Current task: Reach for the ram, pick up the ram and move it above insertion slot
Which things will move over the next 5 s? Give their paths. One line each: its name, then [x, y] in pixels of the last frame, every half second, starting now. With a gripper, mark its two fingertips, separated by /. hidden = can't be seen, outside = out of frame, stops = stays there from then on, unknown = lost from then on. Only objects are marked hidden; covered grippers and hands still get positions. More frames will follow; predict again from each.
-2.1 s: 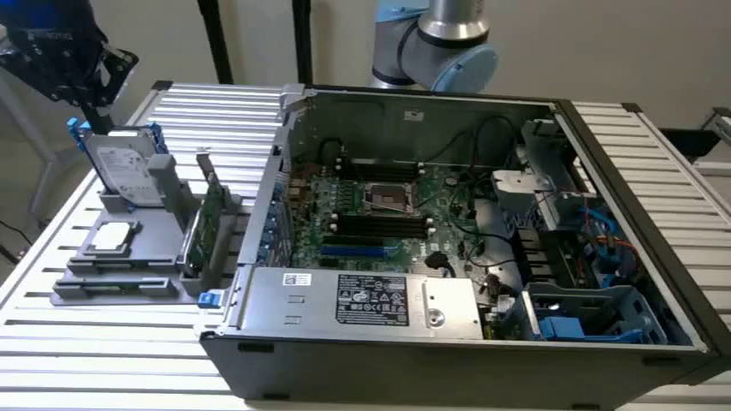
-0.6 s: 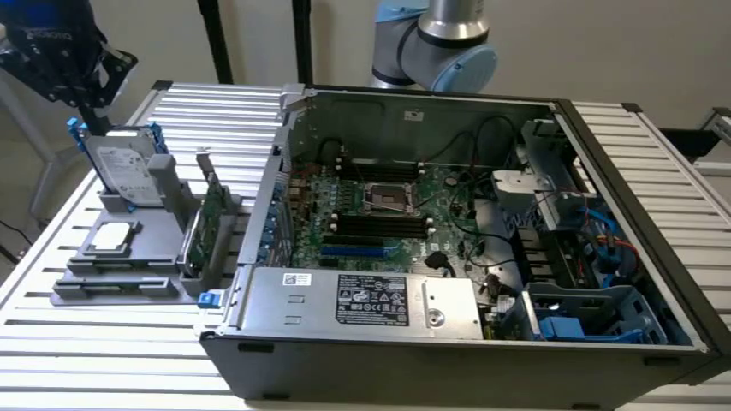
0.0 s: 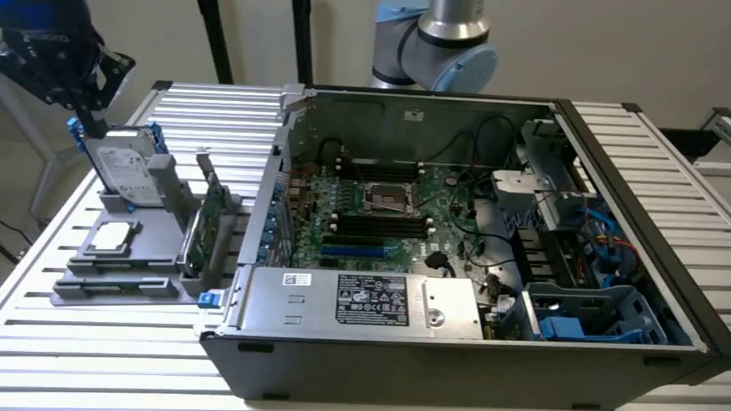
gripper: [104, 134]/[104, 134] [102, 137]/[102, 137] [98, 144]/[98, 144] [93, 156]/[92, 156] [87, 168]/[86, 168] [83, 180]/[82, 180] [80, 186]/[79, 186] stops

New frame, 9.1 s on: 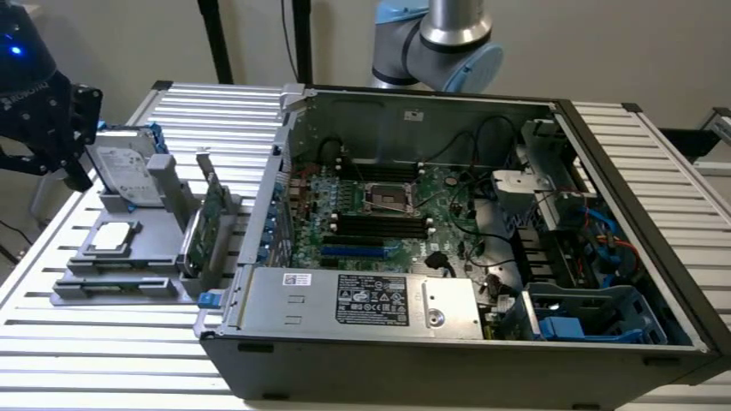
gripper: [86, 189]/[86, 189] [87, 189]/[87, 189] [88, 189]/[87, 189] [88, 189]/[88, 189] [89, 189]/[88, 189] [89, 189]/[89, 189] [87, 188]/[87, 189] [89, 185]/[85, 193] [92, 179]/[82, 199] [91, 186]/[81, 207] [87, 196]/[76, 218]

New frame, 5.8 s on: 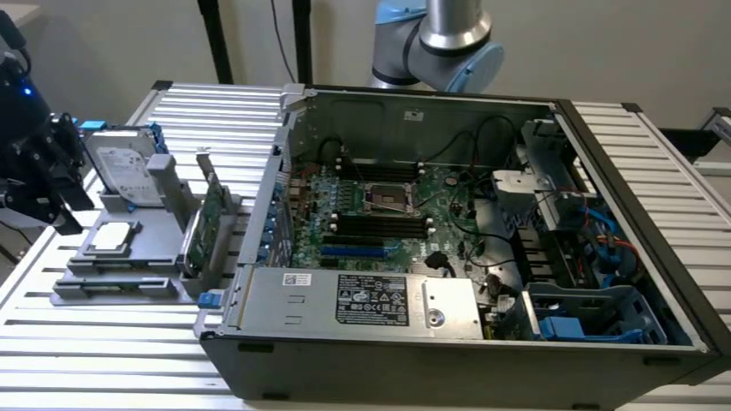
gripper: [87, 212]/[77, 235] [88, 219]/[79, 242] [90, 225]/[82, 248] [94, 230]/[85, 253] [98, 235]/[88, 258] [102, 240]/[91, 263] [105, 245]/[94, 268] [107, 251]/[96, 274] [109, 258]/[98, 281] [111, 263]/[101, 286] [114, 267]/[104, 291]

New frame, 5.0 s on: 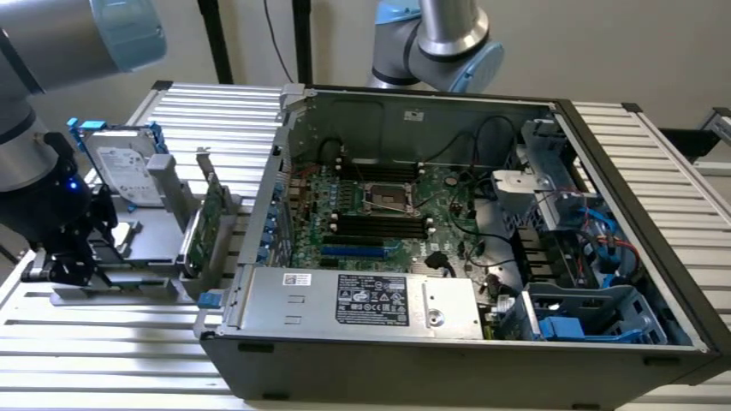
green RAM stick: [114, 287] [114, 287] [114, 287] [114, 287] [114, 287] [114, 287] [114, 286] [114, 286] [113, 284] [108, 277] [104, 271]
gripper: [114, 267]/[104, 291] [117, 271]/[107, 294] [119, 274]/[109, 297] [120, 276]/[111, 299] [122, 278]/[112, 301] [121, 283]/[116, 296] [122, 285]/[119, 293] [121, 288]/[120, 290] [121, 288]/[120, 290] [119, 285]/[118, 287] [113, 277]/[112, 279]

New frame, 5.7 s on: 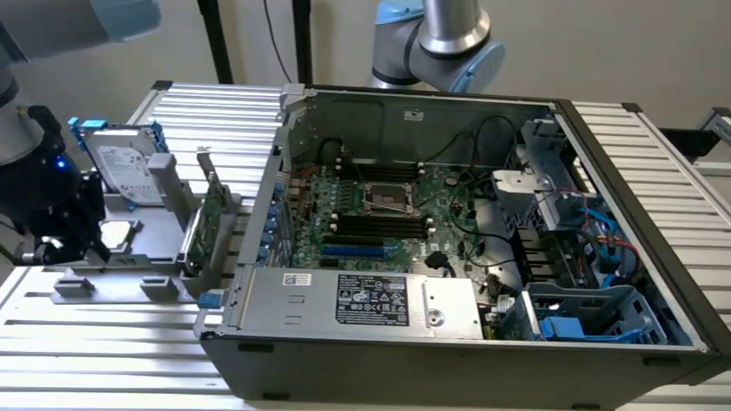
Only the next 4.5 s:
green RAM stick: [97, 261] [87, 250] [81, 239] [88, 231] [103, 225] [114, 213] [126, 202] [137, 191] [152, 181] [161, 175]
gripper: [103, 263]/[103, 265] [96, 253]/[96, 255] [91, 240]/[90, 242] [100, 231]/[99, 233] [118, 226]/[117, 228] [132, 215]/[131, 217] [146, 203]/[146, 205] [161, 190]/[161, 192] [178, 179]/[178, 181] [197, 172]/[197, 174]

